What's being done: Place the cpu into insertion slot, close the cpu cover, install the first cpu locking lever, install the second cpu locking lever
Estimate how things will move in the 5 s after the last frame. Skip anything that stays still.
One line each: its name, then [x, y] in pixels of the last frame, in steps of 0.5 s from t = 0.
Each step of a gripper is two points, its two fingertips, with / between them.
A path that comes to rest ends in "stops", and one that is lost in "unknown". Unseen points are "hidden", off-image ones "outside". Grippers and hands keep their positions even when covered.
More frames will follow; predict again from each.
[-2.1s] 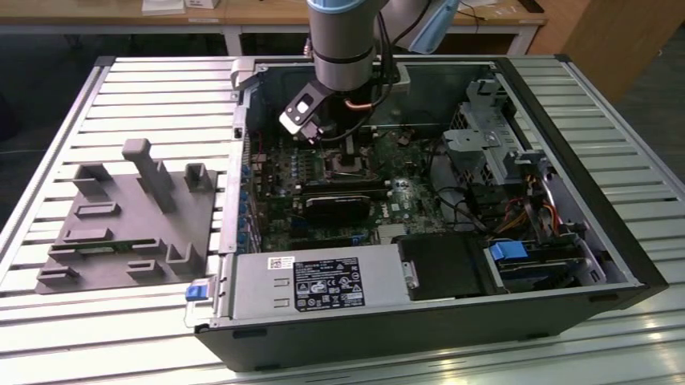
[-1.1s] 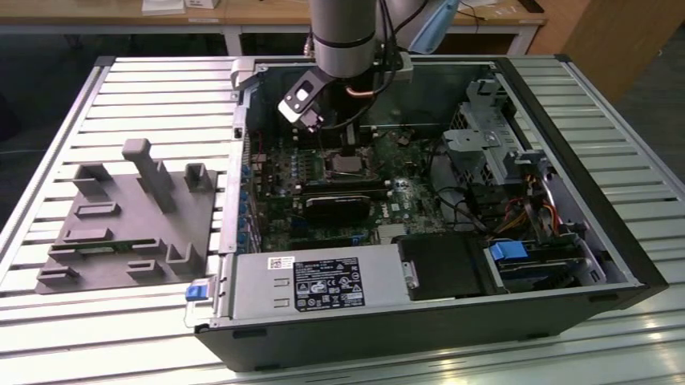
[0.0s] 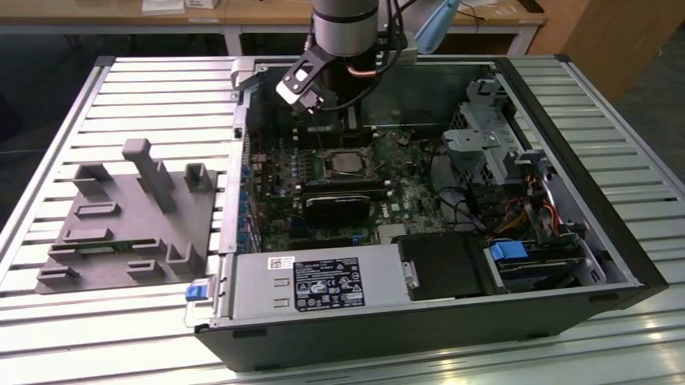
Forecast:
gripper: [349, 149]/[349, 149] [350, 148]/[350, 148] [350, 148]/[350, 148] [350, 148]/[350, 148] [350, 148]/[350, 147] [350, 145]/[350, 144] [350, 143]/[350, 143] [352, 143]/[352, 143] [359, 143]/[359, 143] [366, 143]/[366, 142] [373, 142]/[373, 142]

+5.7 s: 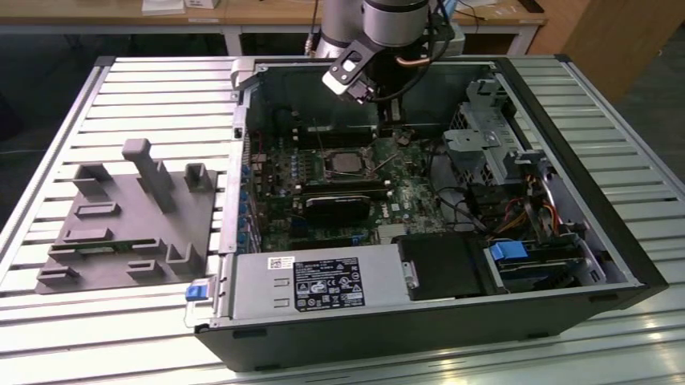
gripper: [382, 142]/[382, 142] [388, 141]/[387, 141] [393, 141]/[393, 141] [399, 141]/[399, 140] [405, 140]/[404, 140] [405, 143]/[405, 143] [405, 145]/[404, 145] [404, 147]/[404, 147] [404, 148]/[404, 147] [402, 148]/[402, 148] [395, 149]/[395, 149]

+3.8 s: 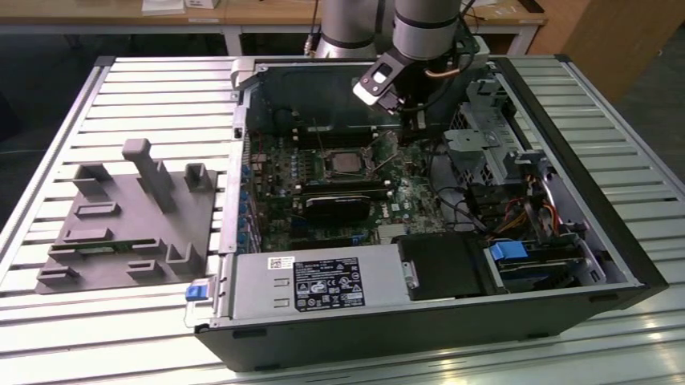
metal CPU socket cover: [380, 156] [379, 155] [378, 154] [377, 153] [375, 153] [374, 152] [371, 151] [368, 150] [365, 150] stops
gripper: [404, 148]/[404, 147] [404, 148]/[404, 147] [398, 149]/[398, 148] [395, 149]/[395, 149] [392, 149]/[392, 149] [391, 150]/[391, 149] [385, 150]/[385, 150] [379, 150]/[379, 150] [375, 151]/[375, 150] stops

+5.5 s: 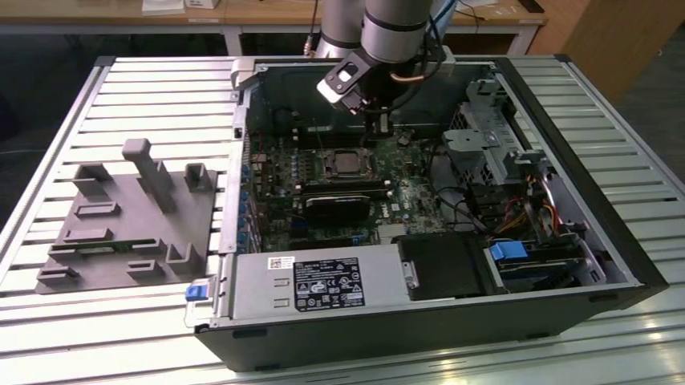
metal CPU socket cover: [359, 151] [355, 153] [352, 155] [350, 157] [349, 160] stops
gripper: [369, 151]/[369, 151] [366, 152]/[366, 151] [362, 152]/[362, 152] [360, 153]/[360, 153] [358, 155]/[357, 154] [355, 156]/[355, 156] [353, 158]/[353, 157] stops

